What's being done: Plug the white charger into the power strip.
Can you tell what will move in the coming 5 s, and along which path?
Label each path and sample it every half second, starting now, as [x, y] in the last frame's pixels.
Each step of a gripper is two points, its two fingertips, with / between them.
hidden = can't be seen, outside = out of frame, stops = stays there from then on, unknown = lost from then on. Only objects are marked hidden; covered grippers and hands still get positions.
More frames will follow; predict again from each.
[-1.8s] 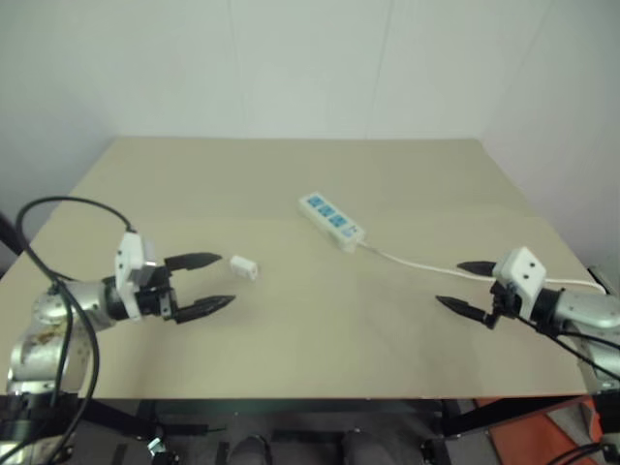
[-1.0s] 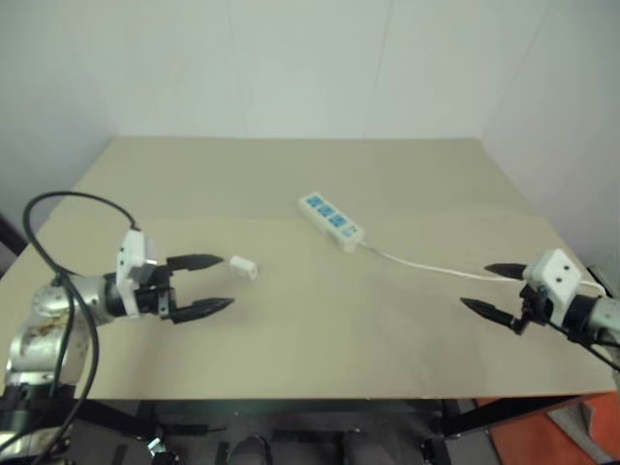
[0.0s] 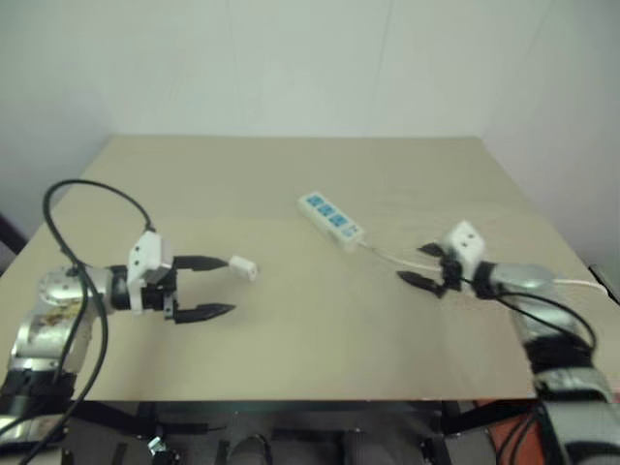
white power strip with blue sockets: [331, 222] [331, 222] [345, 239] [356, 253] [356, 253] [356, 253] [354, 253] [379, 263] [376, 299] [352, 318] [341, 318]
left gripper: [230, 264]/[236, 306] [235, 267]/[242, 313] [250, 267]/[255, 312] [261, 267]/[264, 311] [262, 269]/[265, 314] [262, 270]/[266, 315] [262, 270]/[266, 314] [264, 253]/[261, 298] [275, 241]/[258, 278] [270, 248]/[248, 276] [260, 257]/[241, 280]
right gripper: [417, 249]/[396, 272] [385, 252]/[375, 262] [399, 276]/[389, 288] [408, 281]/[388, 298] [387, 253]/[357, 270] [382, 262]/[355, 277] [381, 264]/[353, 276] [411, 274]/[385, 291] [414, 296]/[399, 326] [392, 308]/[383, 345] [380, 309]/[371, 346]

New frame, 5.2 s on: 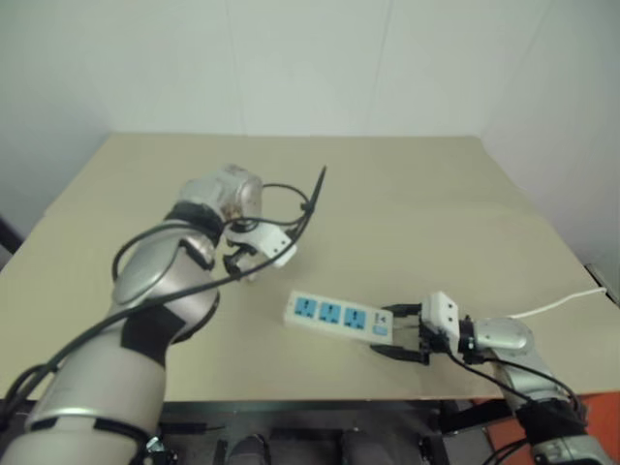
white power strip with blue sockets: [339, 318] [337, 316] [336, 315] [324, 303] [316, 304] [309, 305] stops
white charger: [243, 267] [243, 267] [246, 266] [301, 214] [310, 243] [319, 271] [324, 289] [321, 290] [324, 294] [320, 296] [320, 299]
left gripper: [259, 258]/[241, 280] [252, 262]/[239, 278] [252, 262]/[244, 274] [310, 208]/[305, 224] [319, 234]/[315, 248] [328, 259]/[325, 273] [332, 274]/[331, 288] [329, 276]/[328, 290] [333, 281]/[331, 294] [327, 283]/[327, 297] [326, 287]/[326, 301]
right gripper: [379, 309]/[369, 346] [377, 308]/[366, 344] [375, 307]/[364, 343] [361, 292]/[354, 328] [354, 291]/[347, 327] [347, 290]/[341, 326] [343, 290]/[337, 325] stops

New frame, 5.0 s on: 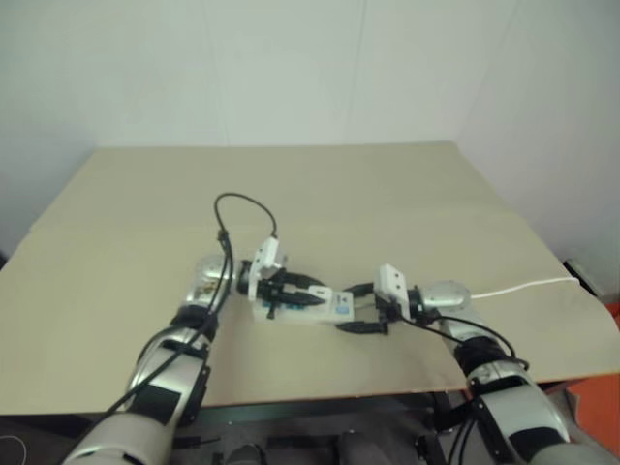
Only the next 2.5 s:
white power strip with blue sockets: [304, 305] [304, 308] [303, 308] [311, 307] [320, 307] [320, 307]
white charger: [320, 299] [321, 301] [319, 301] [327, 301] [337, 300] [337, 300]
left gripper: [326, 287]/[326, 301] [327, 289]/[326, 303] [302, 277]/[301, 312] [210, 256]/[215, 295] [156, 278]/[164, 320] [164, 276]/[172, 317]
right gripper: [341, 291]/[335, 326] [342, 293]/[335, 327] [340, 293]/[334, 327] [399, 293]/[397, 333] [483, 289]/[481, 334] [497, 294]/[493, 341]

